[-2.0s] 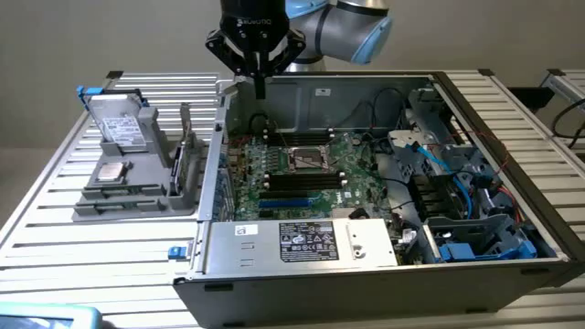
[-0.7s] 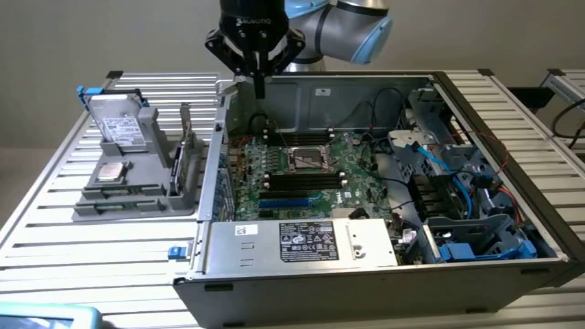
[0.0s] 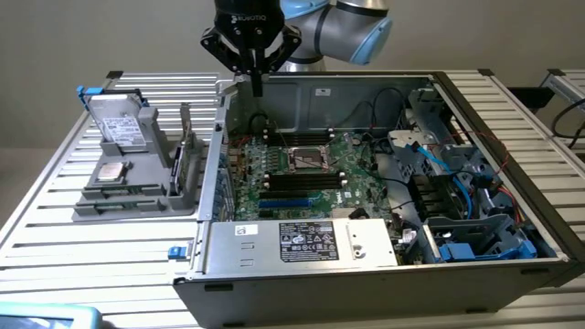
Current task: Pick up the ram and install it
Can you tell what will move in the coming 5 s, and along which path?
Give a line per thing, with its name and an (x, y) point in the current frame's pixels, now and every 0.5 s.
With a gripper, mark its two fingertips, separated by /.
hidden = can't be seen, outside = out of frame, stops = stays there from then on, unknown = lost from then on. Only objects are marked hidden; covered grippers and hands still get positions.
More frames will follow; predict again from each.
gripper: (258, 93)/(258, 93) (253, 93)/(253, 93) (241, 93)/(241, 93) (227, 93)/(226, 93) (211, 94)/(210, 94) (195, 95)/(195, 95) (179, 95)/(179, 95) (164, 96)/(164, 96) (154, 97)/(154, 97) (145, 98)/(144, 98) (134, 100)/(133, 99)

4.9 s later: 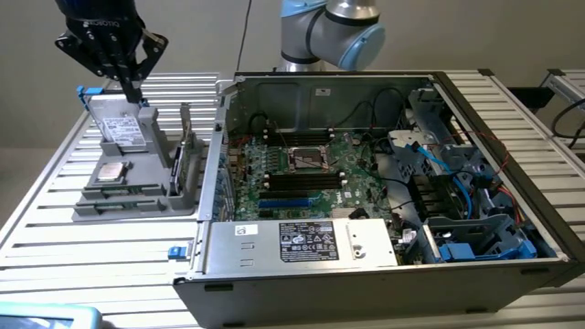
gripper: (136, 99)/(136, 99) (125, 101)/(125, 101) (113, 103)/(113, 103) (102, 105)/(101, 105) (91, 108)/(91, 108) (87, 112)/(86, 112) (84, 117)/(84, 117) (84, 122)/(83, 122) (86, 127)/(86, 127) stops

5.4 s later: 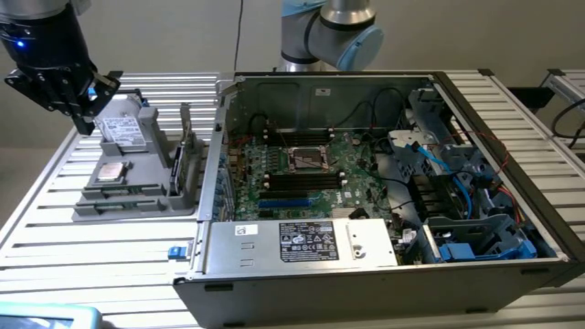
gripper: (88, 131)/(88, 131) (90, 131)/(89, 131) (91, 131)/(91, 131) (91, 133)/(91, 133) (95, 135)/(94, 135) (98, 137)/(97, 137) (98, 137)/(97, 137) (98, 137)/(97, 137) (99, 137)/(96, 137) (105, 137)/(90, 137) (107, 136)/(88, 137)

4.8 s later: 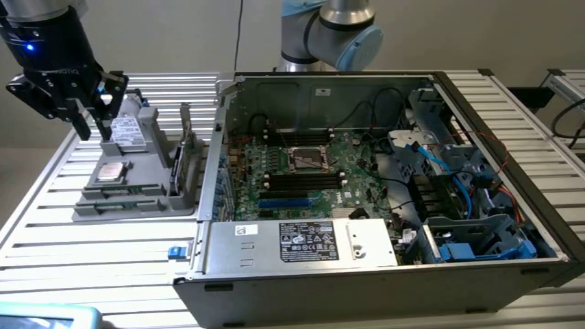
gripper: (107, 136)/(88, 137) (107, 137)/(88, 137) (107, 137)/(87, 139) (108, 138)/(88, 140) (108, 138)/(88, 142) (109, 140)/(89, 144) (109, 141)/(90, 147) (110, 143)/(91, 149) stops

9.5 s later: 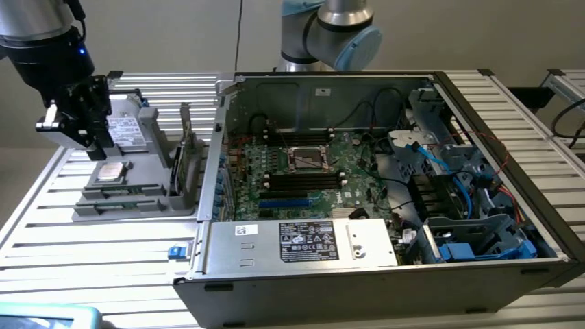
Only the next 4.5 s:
gripper: (107, 148)/(99, 159) (103, 152)/(96, 163) (105, 156)/(98, 168) (106, 160)/(99, 172) (107, 165)/(101, 177) (108, 170)/(102, 182) (109, 174)/(103, 186) (110, 179)/(104, 191) (111, 183)/(105, 195) (113, 186)/(107, 198)

